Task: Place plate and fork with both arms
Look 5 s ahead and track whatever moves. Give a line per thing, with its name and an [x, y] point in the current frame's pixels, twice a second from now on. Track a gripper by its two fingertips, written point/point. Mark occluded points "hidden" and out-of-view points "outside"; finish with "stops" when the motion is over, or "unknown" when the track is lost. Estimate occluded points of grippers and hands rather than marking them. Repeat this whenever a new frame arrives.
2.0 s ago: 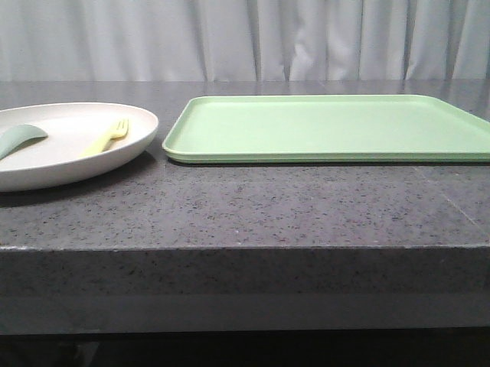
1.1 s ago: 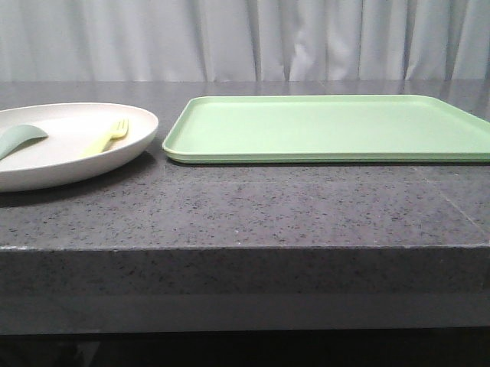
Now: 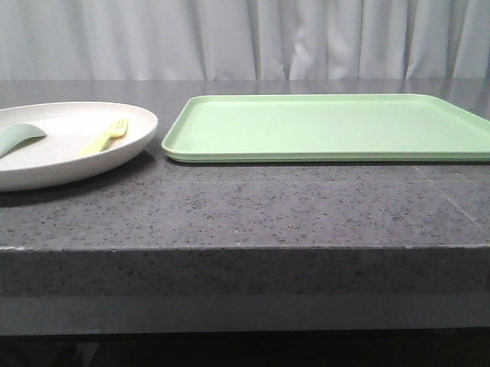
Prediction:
white round plate: [55, 145] [55, 145] [55, 145] [55, 145] [55, 145] [55, 145] [58, 144] [61, 143] [127, 119] [209, 88] [290, 58]
yellow plastic fork: [103, 141] [103, 141] [103, 141] [103, 141] [103, 141] [103, 141] [105, 141] [108, 141] [173, 118] [255, 88] [336, 60]
grey-green plastic spoon: [12, 141] [12, 141] [12, 141] [12, 141] [12, 141] [12, 141] [16, 139] [21, 136] [86, 114] [168, 87] [248, 60]
robot's left gripper: outside outside outside outside outside outside outside outside outside [36, 48]/[38, 46] [193, 52]/[195, 51]

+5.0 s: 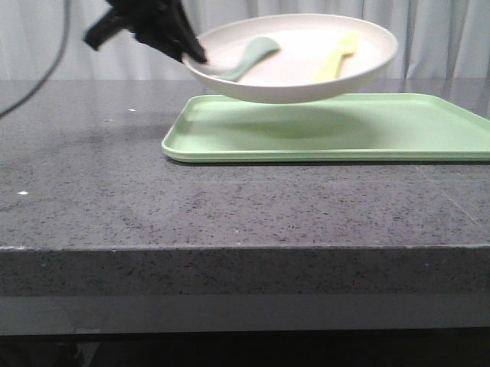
white round plate: [290, 58] [310, 86] [330, 115] stops
yellow plastic fork: [335, 60] [352, 88] [368, 116] stops
grey-green plastic spoon: [248, 60] [270, 86] [292, 112] stops
robot's left gripper: [191, 53]/[193, 51] [241, 91]/[243, 89] [236, 103]/[246, 97] [227, 51]/[251, 38] [196, 37]/[196, 37] [100, 18]/[100, 18] outside outside outside stops
robot's right gripper: outside outside outside outside outside outside outside outside [374, 22]/[433, 39] [337, 88]/[387, 102] [334, 102]/[384, 115]

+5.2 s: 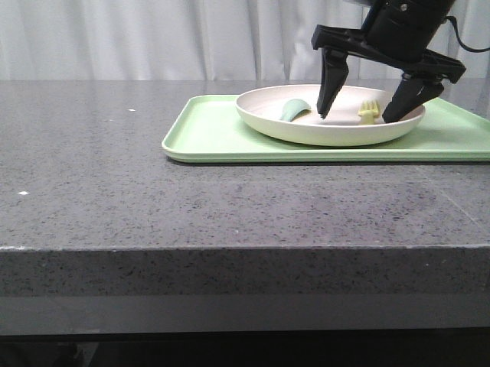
yellow plastic fork: [368, 116] [363, 114] [360, 109] [395, 70] [426, 96] [455, 121] [452, 128] stops
robot's right gripper: [334, 102]/[383, 115] [345, 108]/[378, 116] [358, 113]/[366, 115] [407, 50]/[415, 52] [443, 109]/[451, 110] [448, 117]/[463, 120] [464, 53]/[487, 57] outside outside outside outside

